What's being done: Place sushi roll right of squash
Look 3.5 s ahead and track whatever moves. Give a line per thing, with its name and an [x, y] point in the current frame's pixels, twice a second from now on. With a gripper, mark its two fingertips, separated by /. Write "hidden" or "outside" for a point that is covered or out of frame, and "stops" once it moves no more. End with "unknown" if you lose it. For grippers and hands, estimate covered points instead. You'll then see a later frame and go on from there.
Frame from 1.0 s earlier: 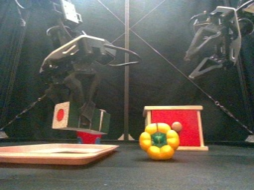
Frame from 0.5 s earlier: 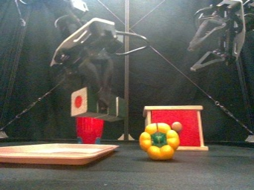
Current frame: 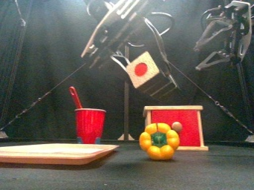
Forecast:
toy sushi roll: [151, 76] [192, 97] [197, 113] [227, 147] [229, 148] stops
left gripper: [169, 75]/[144, 86] [209, 90]/[183, 113] [214, 106]/[190, 130] [231, 99]/[198, 126] [236, 108]/[201, 138] [239, 106]/[204, 138] [224, 89]/[191, 118] [197, 27]/[179, 70]

